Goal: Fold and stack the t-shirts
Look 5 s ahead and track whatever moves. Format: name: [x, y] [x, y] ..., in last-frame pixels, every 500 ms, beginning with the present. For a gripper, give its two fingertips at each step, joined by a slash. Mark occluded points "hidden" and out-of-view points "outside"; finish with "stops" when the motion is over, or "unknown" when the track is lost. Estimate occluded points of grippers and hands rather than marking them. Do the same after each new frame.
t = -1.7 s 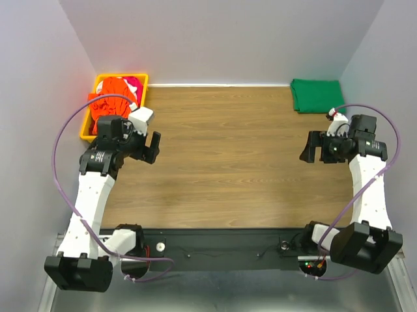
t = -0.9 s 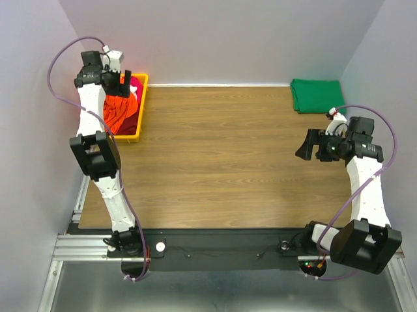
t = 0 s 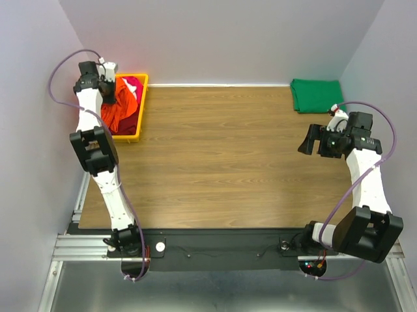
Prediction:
orange t-shirt: [114, 103] [172, 94] [220, 114] [246, 164] [246, 164] [239, 162] [234, 160] [233, 160] [232, 159] [231, 159] [237, 150]
robot's left gripper: [114, 101]/[114, 101] [136, 41]/[136, 41] [183, 77]/[197, 93] [174, 144]/[185, 157] [181, 166]/[189, 178] [183, 164]/[183, 164] [172, 138]/[180, 146] [199, 186]/[202, 199] [204, 192]/[204, 192] [197, 194]/[197, 194] [184, 156]/[184, 156]
robot's right gripper: [299, 149]/[318, 151] [298, 147]/[316, 149] [297, 147]/[314, 148] [299, 160]/[317, 158] [297, 159]/[311, 159] [295, 160]/[300, 160] [295, 155]/[295, 155] [291, 158]/[298, 158] [293, 165]/[302, 164] [297, 162]/[304, 162] [305, 155]/[305, 155]

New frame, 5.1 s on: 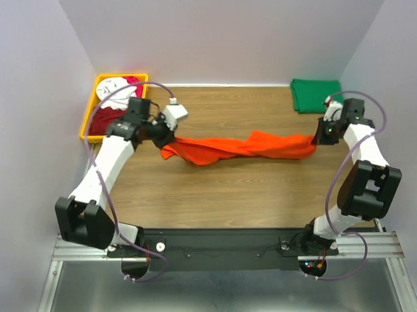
orange t-shirt: [239, 147] [235, 134] [229, 133] [223, 134] [221, 135] [221, 135] [221, 135] [220, 135] [221, 138] stops
robot's left gripper: [176, 140]/[176, 140] [155, 121]/[155, 121] [157, 128]/[157, 128] [155, 121]/[155, 121] [156, 124]/[156, 124] [156, 124]/[156, 124] [156, 125]/[156, 125] [155, 126]/[155, 126] [153, 126]/[153, 126] [153, 135]/[153, 135] [154, 136]/[154, 136]
robot's right gripper: [312, 143]/[312, 143] [322, 120]/[322, 120] [299, 125]/[299, 125] [292, 107]/[300, 108] [271, 134]/[275, 134] [259, 145]/[265, 145] [258, 146]/[262, 146] [262, 142]/[262, 142] [273, 137]/[273, 137] [267, 168]/[278, 167] [263, 165]/[276, 163]

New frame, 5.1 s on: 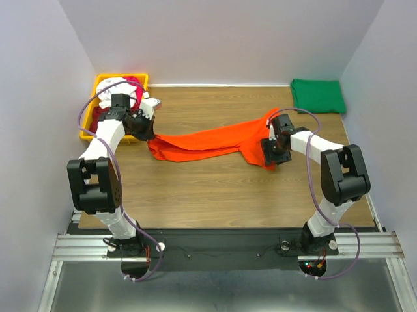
orange t-shirt: [222, 140] [222, 140] [227, 140] [227, 144] [229, 145] [229, 146] [229, 146] [229, 145] [229, 129] [229, 98] [249, 79]
robot's left gripper: [154, 137]/[154, 137] [154, 137]/[154, 137] [157, 134]/[157, 134] [158, 166]/[163, 171] [160, 168]/[165, 177] [166, 161]/[171, 175] [163, 167]/[166, 179] [163, 168]/[163, 168] [153, 109]/[153, 109] [139, 65]/[139, 65] [116, 61]/[116, 61]
robot's right gripper: [265, 165]/[276, 163] [267, 163]/[267, 163] [291, 119]/[291, 119] [288, 132]/[288, 132] [287, 141]/[287, 141] [287, 141]/[287, 141] [286, 142]/[286, 142] [287, 142]/[287, 142] [304, 104]/[304, 104] [337, 51]/[337, 51] [400, 26]/[400, 26]

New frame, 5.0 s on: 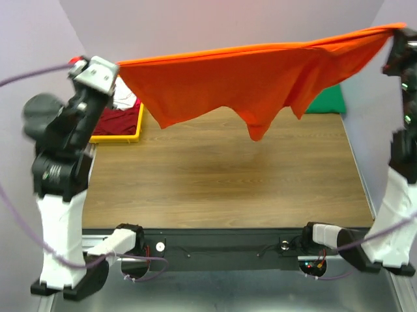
orange t-shirt: [250, 78] [270, 156] [233, 218] [225, 207] [221, 172] [220, 172] [220, 174] [220, 175] [220, 171] stops
robot's left gripper: [113, 63]/[113, 63] [106, 107]/[106, 107] [154, 160]/[154, 160] [161, 150]/[161, 150] [155, 126]/[155, 126] [154, 128]/[154, 128] [152, 128]/[152, 128] [153, 129]/[153, 129] [150, 118]/[157, 122] [151, 149]/[158, 154] [152, 163]/[159, 168]
robot's right gripper: [412, 23]/[412, 23] outside [309, 134]/[309, 134] [295, 132]/[295, 132] [288, 113]/[288, 113] [284, 112]/[284, 112] [284, 122]/[284, 122] [281, 116]/[281, 116] [276, 109]/[288, 107] [258, 166]/[265, 159] [267, 178]/[274, 173]

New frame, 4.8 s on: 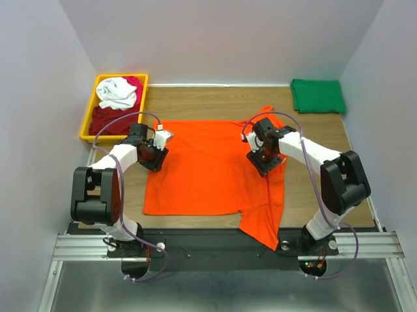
orange t-shirt: [220, 170] [220, 170] [223, 172] [223, 172] [224, 172] [224, 172] [225, 172] [225, 172] [226, 169] [227, 165] [227, 165]
robot's left gripper: [153, 164]/[160, 169] [151, 163]/[158, 168] [151, 164]/[155, 166] [149, 161]/[155, 164] [150, 161]/[156, 164] [150, 162]/[155, 165] [150, 164]/[155, 168] [154, 148]/[160, 152] [155, 162]/[161, 165] [157, 124]/[165, 128] [161, 122]/[169, 126]
robot's right gripper: [263, 176]/[269, 170] [273, 180]/[273, 180] [296, 191]/[300, 188] [291, 173]/[299, 168] [289, 182]/[291, 180] [303, 187]/[303, 187] [305, 189]/[312, 185] [286, 153]/[292, 151] [279, 142]/[284, 140] [272, 104]/[279, 102] [262, 104]/[270, 104]

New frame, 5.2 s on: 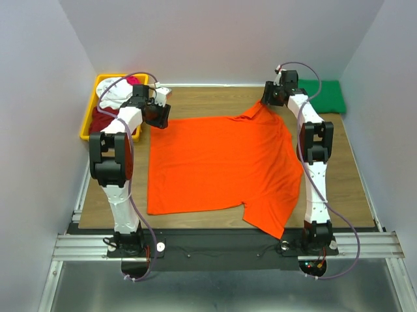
orange t-shirt: [227, 165] [227, 165] [227, 165] [227, 165] [227, 164] [227, 164] [227, 164] [226, 163] [225, 164] [226, 170] [227, 175]
robot's left gripper: [159, 122]/[167, 126] [155, 125]/[164, 128] [151, 120]/[159, 123] [154, 121]/[157, 122] [153, 120]/[159, 122] [153, 117]/[158, 120] [155, 122]/[157, 122] [155, 122]/[155, 122] [152, 120]/[152, 120] [150, 131]/[150, 131] [150, 136]/[150, 136]
robot's right gripper: [261, 102]/[269, 103] [262, 100]/[265, 101] [261, 102]/[261, 102] [261, 95]/[261, 95] [262, 90]/[262, 90] [261, 91]/[261, 91] [262, 88]/[262, 88] [265, 86]/[265, 86] [270, 93]/[270, 93] [274, 109]/[274, 109] [278, 131]/[278, 131]

